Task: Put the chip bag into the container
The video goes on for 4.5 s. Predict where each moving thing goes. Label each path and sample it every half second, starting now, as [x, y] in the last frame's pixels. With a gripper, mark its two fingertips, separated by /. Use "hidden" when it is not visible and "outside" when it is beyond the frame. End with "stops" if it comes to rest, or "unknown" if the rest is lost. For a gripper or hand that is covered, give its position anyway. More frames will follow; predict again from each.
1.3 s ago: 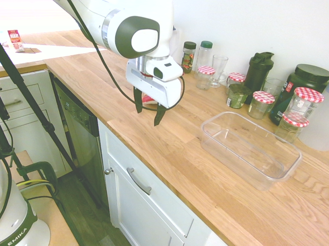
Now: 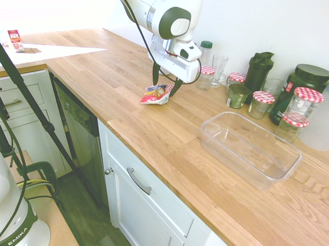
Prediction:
chip bag: [157, 95] [156, 95] [157, 96] [157, 97] [158, 95] [169, 82] [197, 99] [217, 119] [227, 131] [237, 143]
gripper: [171, 95]/[156, 84] [170, 100]/[157, 88] [170, 104]/[157, 92] [166, 100]/[159, 94] [163, 97]/[161, 95] [171, 75]/[171, 75] [206, 89]/[206, 89] [238, 123]/[238, 123] [247, 140]/[247, 140] [255, 139]/[250, 135]

